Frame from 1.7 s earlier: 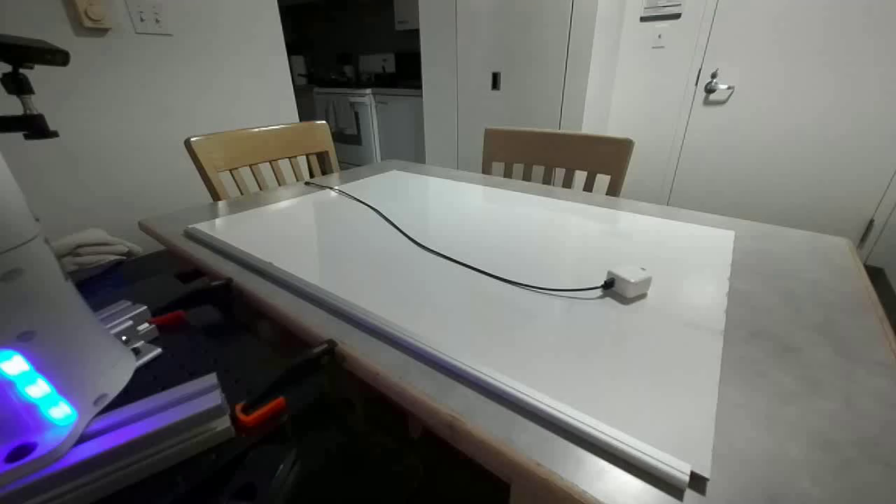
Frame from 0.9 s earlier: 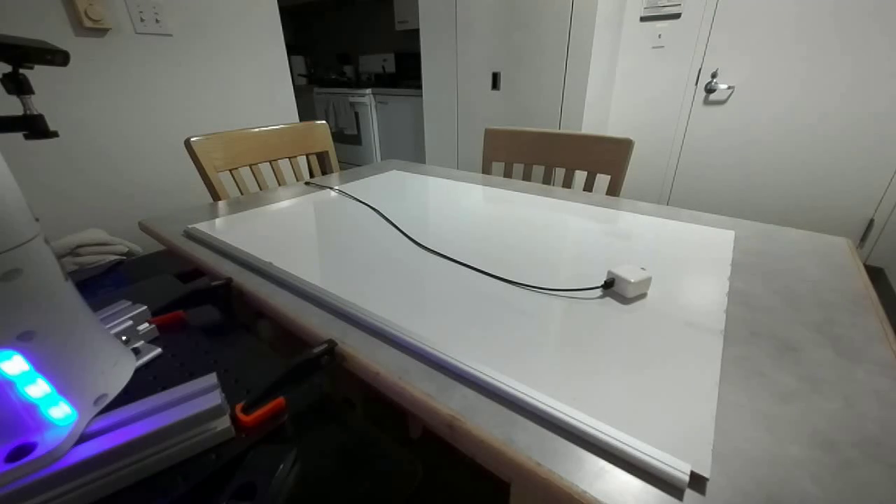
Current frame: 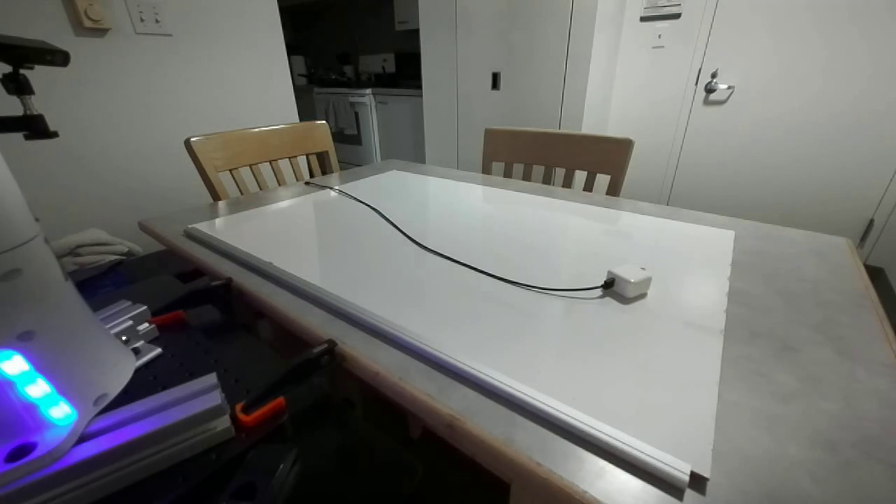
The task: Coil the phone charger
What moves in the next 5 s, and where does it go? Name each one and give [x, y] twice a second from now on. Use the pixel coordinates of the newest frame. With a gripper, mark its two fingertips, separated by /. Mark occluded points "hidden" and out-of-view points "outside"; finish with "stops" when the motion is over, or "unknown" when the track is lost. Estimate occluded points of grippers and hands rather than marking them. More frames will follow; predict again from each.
gripper: outside [522, 23]/[447, 18] [527, 31]/[453, 26] [565, 72]/[490, 68] [608, 141]/[537, 130] [644, 177]/[572, 162] [642, 180]/[573, 165] [630, 238]/[568, 221] [638, 259]/[573, 242] [665, 243]/[600, 230] [684, 261]/[621, 239]

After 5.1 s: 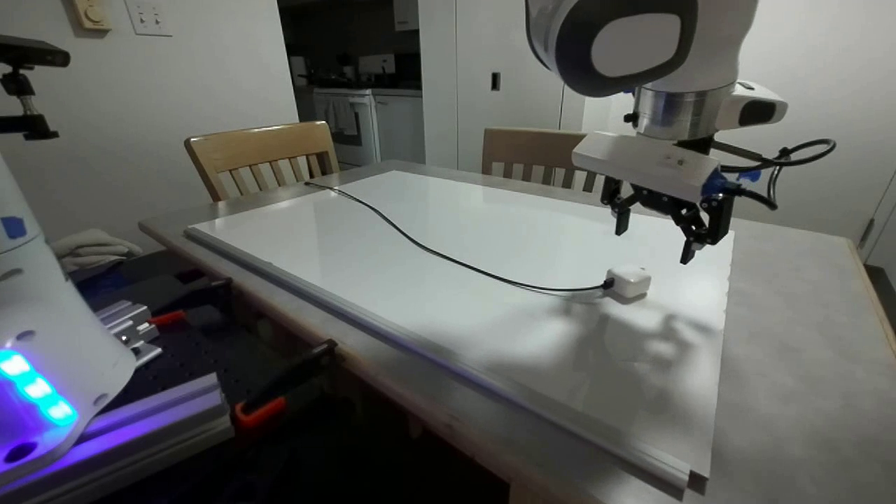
white charger plug: [629, 281] [629, 281] [629, 281] [629, 281] [629, 281] [629, 281] [629, 281] [629, 281] [629, 281] [618, 274] [598, 264]
black charger cable: [445, 256] [445, 256] [445, 256] [445, 256] [445, 256] [445, 256] [445, 256] [445, 256] [445, 255] [439, 258] [428, 262]
gripper: [686, 259]/[624, 235] [669, 263]/[611, 232] [668, 269]/[612, 236] [654, 272]/[600, 240] [651, 291]/[597, 256] [662, 290]/[605, 257] [659, 289]/[603, 257] [654, 301]/[601, 270] [642, 296]/[612, 278] [633, 288]/[603, 271] [605, 273]/[575, 260]

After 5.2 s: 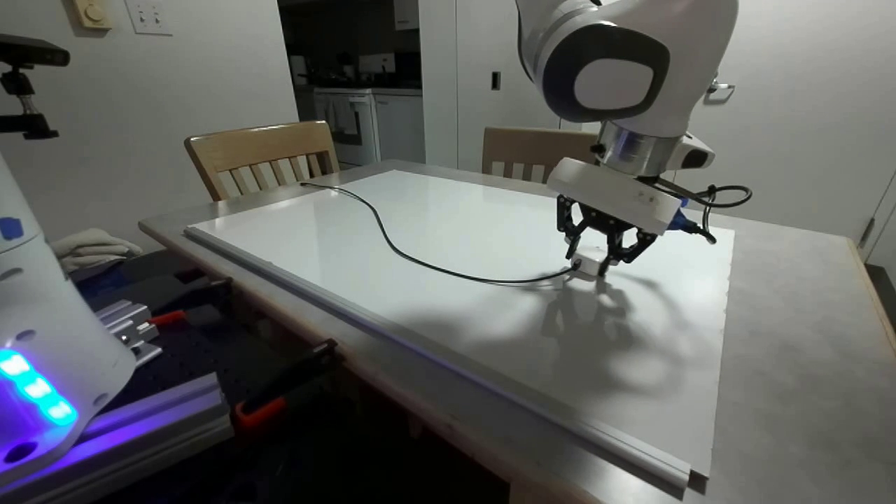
white charger plug: [591, 262] [592, 263] [591, 262] [580, 249] [570, 237] [569, 233] [570, 231] [570, 229] [556, 217] [526, 204] [504, 196]
gripper: [602, 273]/[573, 259] [604, 274]/[575, 259] [603, 273]/[574, 259] [598, 258]/[568, 248] [583, 239]/[556, 234] [581, 239]/[557, 238] [582, 238]/[557, 238] [581, 233]/[558, 233] [566, 218]/[546, 222] [536, 204]/[520, 208] [515, 197]/[502, 201]

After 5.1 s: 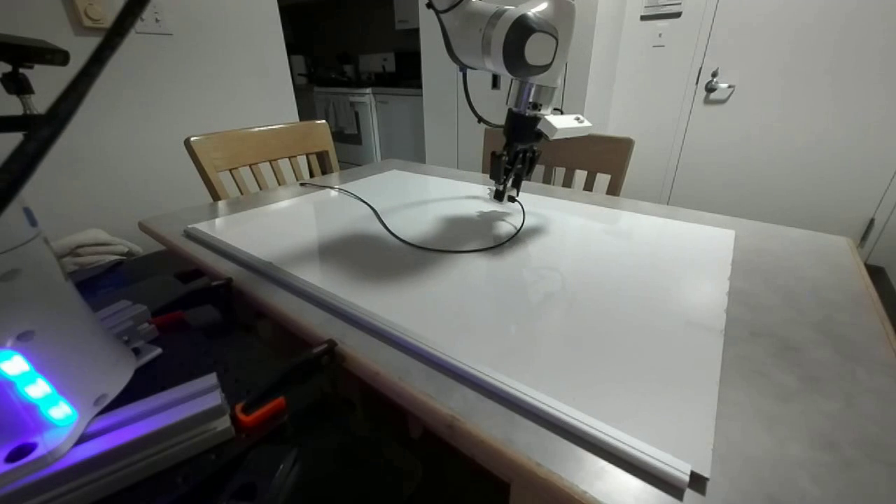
white charger plug: [501, 195] [492, 194] [476, 192] [458, 195] [463, 199] [466, 202] stops
gripper: [513, 196]/[500, 201] [511, 196]/[499, 200] [487, 192]/[477, 196] [465, 196]/[459, 199] [468, 201]/[467, 204] [477, 194]/[478, 198] [490, 178]/[483, 181] [496, 177]/[488, 179] [472, 166]/[459, 164] [466, 166]/[453, 163] [453, 160]/[432, 155]

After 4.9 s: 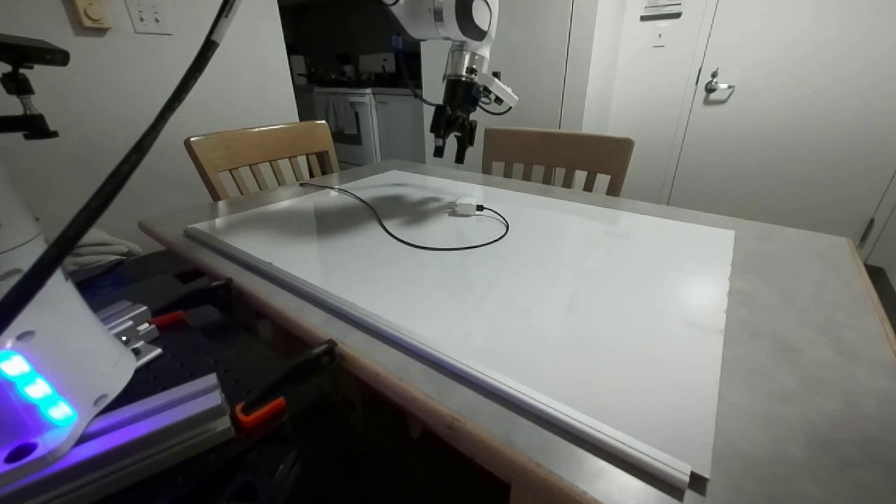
gripper: [459, 164]/[440, 159] [438, 158]/[415, 153] [426, 156]/[406, 153] [424, 157]/[403, 153] [410, 150]/[384, 141] [410, 143]/[380, 136] [411, 141]/[381, 138] [419, 133]/[392, 140] [407, 129]/[384, 140] [406, 129]/[383, 141] [386, 128]/[363, 139]

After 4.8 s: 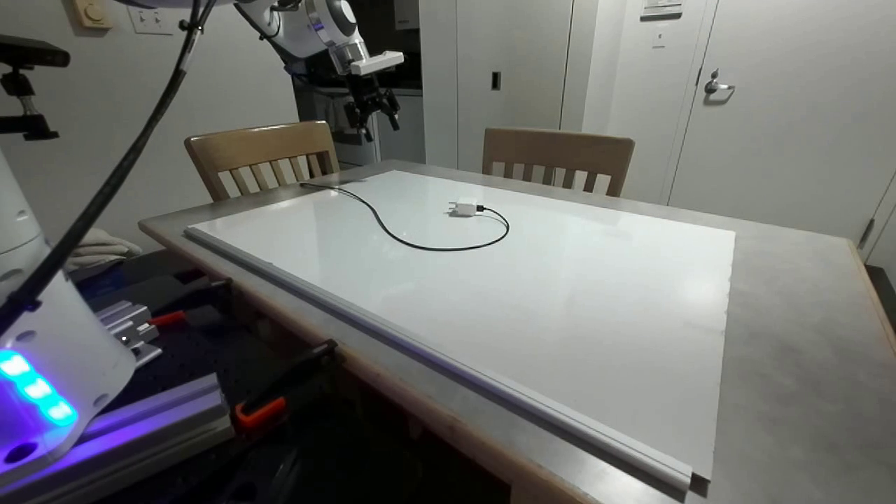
gripper: [396, 129]/[372, 140] [376, 128]/[353, 140] [375, 129]/[352, 141] [360, 139]/[335, 148] [347, 145]/[320, 152] [339, 151]/[311, 157] [332, 156]/[304, 162] [329, 160]/[301, 167] [327, 162]/[299, 168] [322, 165]/[294, 172] [319, 166]/[291, 173]

